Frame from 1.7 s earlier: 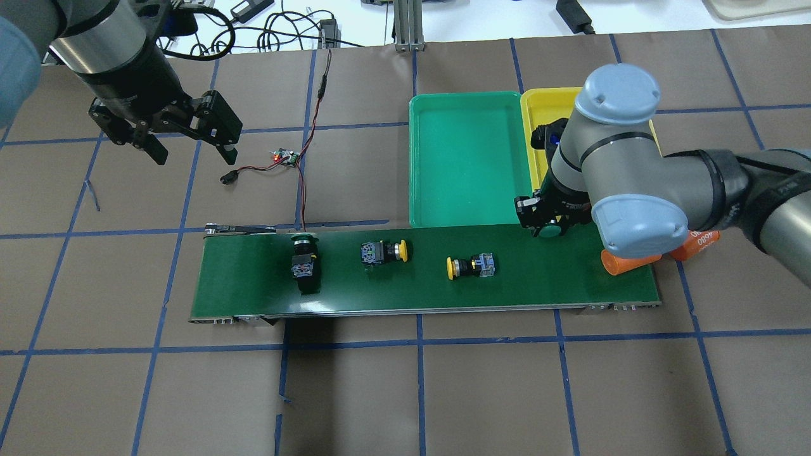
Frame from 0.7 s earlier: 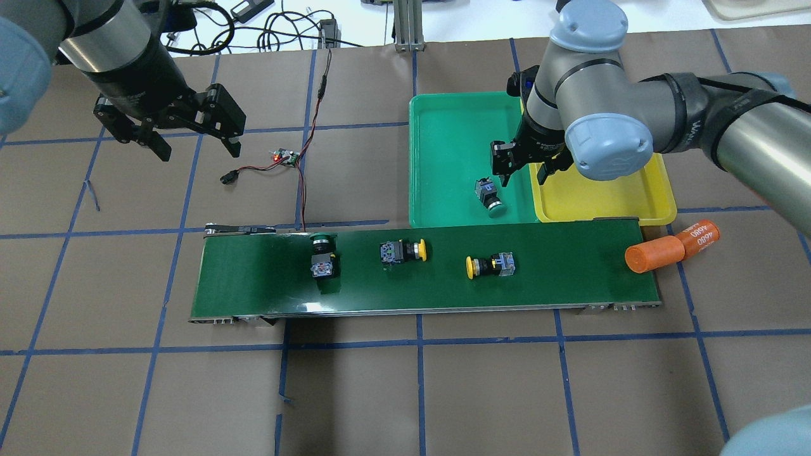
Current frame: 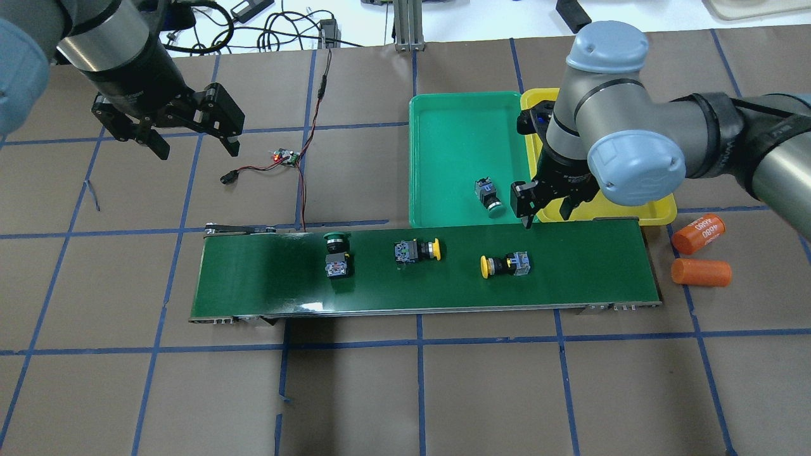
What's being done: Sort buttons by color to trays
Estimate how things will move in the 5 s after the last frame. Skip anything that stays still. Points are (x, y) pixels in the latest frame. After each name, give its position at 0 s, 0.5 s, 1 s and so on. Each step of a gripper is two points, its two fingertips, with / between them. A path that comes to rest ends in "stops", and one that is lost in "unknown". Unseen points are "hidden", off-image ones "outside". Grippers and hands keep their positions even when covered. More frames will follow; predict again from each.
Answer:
yellow push button: (504, 265) (514, 265) (524, 264) (534, 263) (544, 263) (552, 259) (560, 230) (580, 162) (593, 150) stops
yellow push button: (417, 251) (427, 250) (437, 250) (447, 249) (457, 249) (468, 248) (479, 248) (489, 247) (499, 247) (508, 247) (517, 246)
green push button: (337, 256) (346, 256) (357, 256) (367, 255) (377, 255) (387, 254) (397, 253) (407, 253) (416, 253) (426, 252) (435, 252)
plain orange cylinder: (702, 272) (704, 288) (705, 290) hidden hidden hidden hidden (705, 290) stops
robot's right gripper: (526, 221)/(561, 214) (573, 265)/(598, 246) (591, 275)/(601, 245) (584, 277)/(584, 244) (566, 273)/(564, 240) (560, 271)/(558, 246) (563, 241)/(562, 224) (583, 156)/(582, 141) (601, 156)/(598, 132) (597, 187)/(591, 157) (580, 252)/(574, 216)

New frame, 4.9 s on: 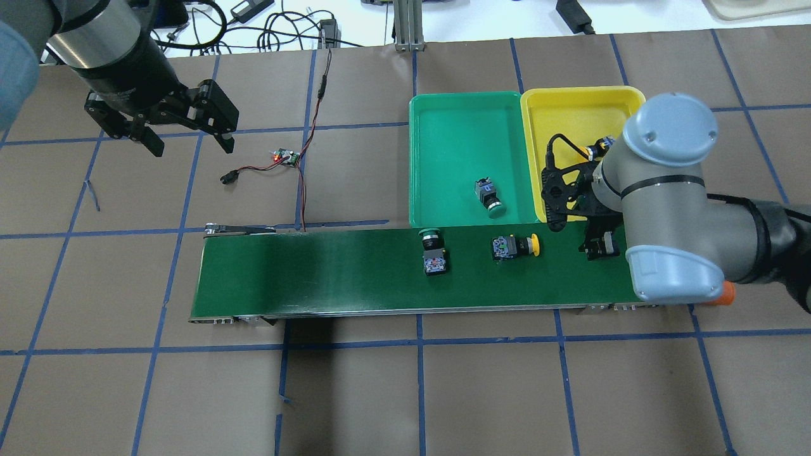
yellow push button: (516, 246) (525, 246) (533, 246) (540, 243) (547, 230) (558, 193) (598, 165) (604, 184) (604, 184) (604, 184) hidden
green push button: (433, 252) (443, 252) (452, 251) (461, 251) (471, 251) (481, 250) (491, 250) (501, 249) (510, 248) (520, 248) (530, 248)
robot's right gripper: (583, 245)/(577, 209) (569, 269)/(563, 225) (563, 267)/(556, 219) (558, 253)/(552, 212) (558, 240)/(555, 220) (568, 197)/(566, 178) (614, 168)/(613, 150) (618, 177)/(616, 147) (616, 196)/(621, 153) (577, 212)/(596, 170) (554, 227)/(587, 194)

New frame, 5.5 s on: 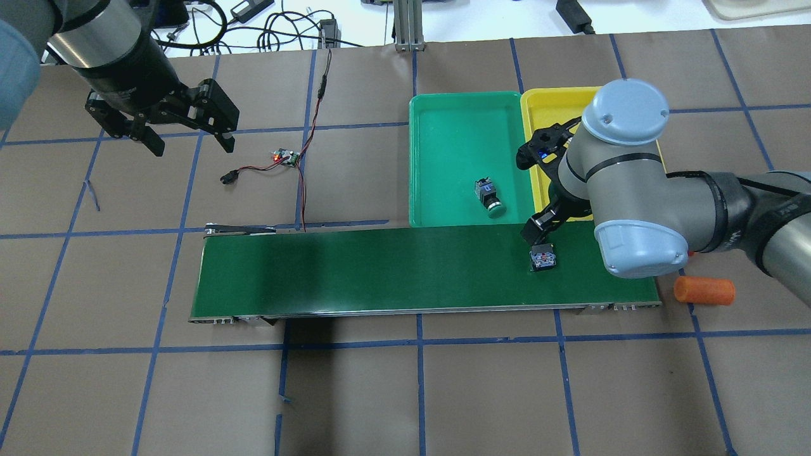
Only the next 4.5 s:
green push button: (541, 247) (551, 247) (561, 247) (535, 197) (519, 171) (513, 166) (508, 161) stops
robot's right gripper: (535, 237)/(574, 210) (531, 252)/(573, 231) (547, 257)/(569, 248) (535, 214)/(556, 205) (492, 161)/(512, 151) (484, 153)/(518, 136) (494, 150)/(540, 127) (517, 147)/(580, 126) (526, 163)/(596, 149) (522, 157)/(595, 157)

